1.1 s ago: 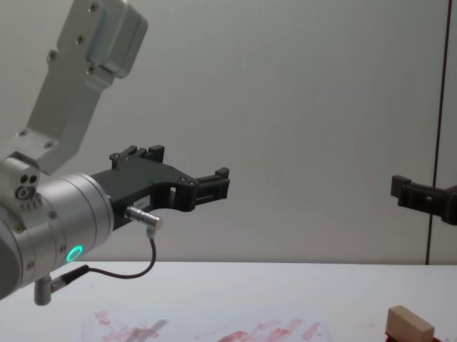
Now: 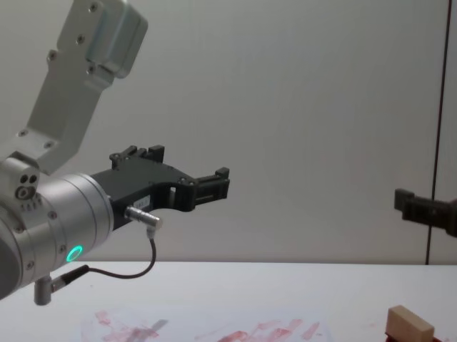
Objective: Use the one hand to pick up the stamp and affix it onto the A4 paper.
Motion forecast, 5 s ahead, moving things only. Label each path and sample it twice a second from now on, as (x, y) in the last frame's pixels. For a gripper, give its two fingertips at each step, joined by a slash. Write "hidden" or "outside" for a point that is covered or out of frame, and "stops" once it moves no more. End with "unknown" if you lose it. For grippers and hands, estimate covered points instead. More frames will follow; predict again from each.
wooden block stamp: (409, 328) (409, 328) (409, 328) (409, 328) (410, 327) (411, 325) (412, 322) (381, 296) (333, 287) (307, 307) (300, 328)
right gripper: (402, 199)/(456, 184) (416, 248)/(456, 231) (415, 286)/(456, 267) (399, 311)/(452, 290) (390, 322)/(442, 303) (399, 319)/(435, 306) (407, 317)/(428, 309) (376, 289)/(394, 282) (328, 280)/(346, 272) (301, 301)/(319, 293) (293, 325)/(311, 316)

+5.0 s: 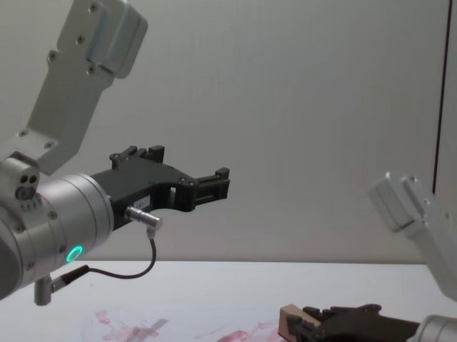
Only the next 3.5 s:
wooden block stamp: (300, 328) (300, 324) (300, 319) (308, 304) (343, 248) (381, 270) (410, 291) (419, 303)
right gripper: (293, 325)/(311, 316) (293, 320)/(311, 311) (294, 314)/(311, 305) (301, 299)/(319, 290) (337, 242)/(355, 236) (375, 263)/(393, 256) (404, 284)/(422, 277) (413, 298)/(431, 290)

